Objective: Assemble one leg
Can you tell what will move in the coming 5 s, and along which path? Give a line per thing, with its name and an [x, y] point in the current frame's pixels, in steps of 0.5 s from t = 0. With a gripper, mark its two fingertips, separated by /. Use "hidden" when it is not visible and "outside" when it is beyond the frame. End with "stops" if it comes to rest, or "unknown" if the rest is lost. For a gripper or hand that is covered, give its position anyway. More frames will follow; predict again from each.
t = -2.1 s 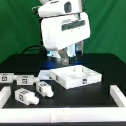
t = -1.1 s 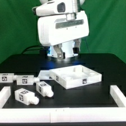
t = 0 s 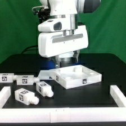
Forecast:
white square tabletop: [75, 76] [75, 76] [75, 76] [74, 76] [75, 73] [87, 67] [87, 69] [90, 78] [89, 81] [89, 86] [89, 91]
gripper: [60, 67]/[73, 63] [53, 73]/[67, 69] [52, 83]/[66, 79] [54, 83]/[63, 81] [57, 78]/[59, 78] [64, 72]/[65, 72] [64, 74]/[66, 74] [66, 83]/[67, 83] [65, 87]/[67, 87] [66, 91]/[67, 91] [62, 95]/[64, 95]

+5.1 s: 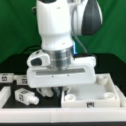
white square tabletop: [89, 92] [91, 95] [91, 98] [92, 99] stops
white table leg: [44, 89] [44, 89] [44, 89] [44, 89] [44, 89] [44, 89] [44, 89] [44, 89] [45, 89] [49, 83] [54, 74]
gripper: [63, 97]/[64, 97] [63, 101]/[65, 101] [63, 102]/[64, 102] [64, 104]/[66, 104] [58, 104]/[72, 103] [47, 86]/[68, 84] [47, 86]/[67, 84] [36, 87]/[55, 84] [39, 90]/[53, 87] [42, 88]/[49, 86] [50, 73]/[57, 72]

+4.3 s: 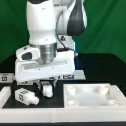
white table leg: [47, 89] [53, 74] [55, 73] [61, 73] [68, 73] [76, 73] [76, 74] [76, 75] [75, 78] stops
gripper: [42, 89]/[50, 88] [49, 74]/[56, 72] [51, 74]/[58, 72] [62, 73]/[65, 71] [75, 74]/[74, 72] [78, 73]/[74, 72] [81, 73]/[74, 73] [81, 73]/[74, 73] [79, 76]/[73, 77] [82, 76]/[70, 77] [83, 75]/[69, 76]

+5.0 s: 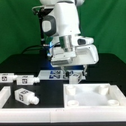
gripper: [83, 75]/[69, 76] [82, 72]/[69, 73] [80, 72]/[71, 72] [74, 64]/[75, 65] [70, 61]/[77, 62] [68, 65]/[83, 64] [72, 68]/[90, 67] [71, 69]/[89, 68] [73, 73]/[88, 74] [71, 72]/[87, 74] [68, 72]/[84, 73]

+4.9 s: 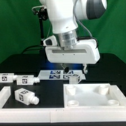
white table leg: [75, 79] [75, 79] [75, 79] [75, 79] [75, 79] [80, 71] [86, 62] [90, 61] [96, 60] [106, 64] [115, 70]
gripper: [68, 72]/[84, 73] [66, 74]/[80, 74] [67, 76]/[81, 77] [68, 77]/[82, 78] [72, 78]/[78, 78] [76, 70]/[83, 70] [82, 61]/[90, 60] [82, 58]/[91, 56] [90, 56]/[100, 55] [106, 60]/[116, 59] [108, 62]/[118, 61]

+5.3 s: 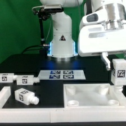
white table leg: [119, 74] [118, 77] [116, 85] [115, 90] [113, 93] [112, 93] [112, 93] [112, 93] [112, 93] [114, 94] [114, 94]
gripper: [113, 68]/[124, 67] [113, 71]/[123, 70] [112, 78]/[122, 78] [109, 83]/[119, 82] [107, 86]/[117, 86] [104, 83]/outside [103, 85]/outside [104, 86]/[122, 85] [108, 85]/[118, 87] [113, 85]/[118, 89] [110, 85]/[121, 90]

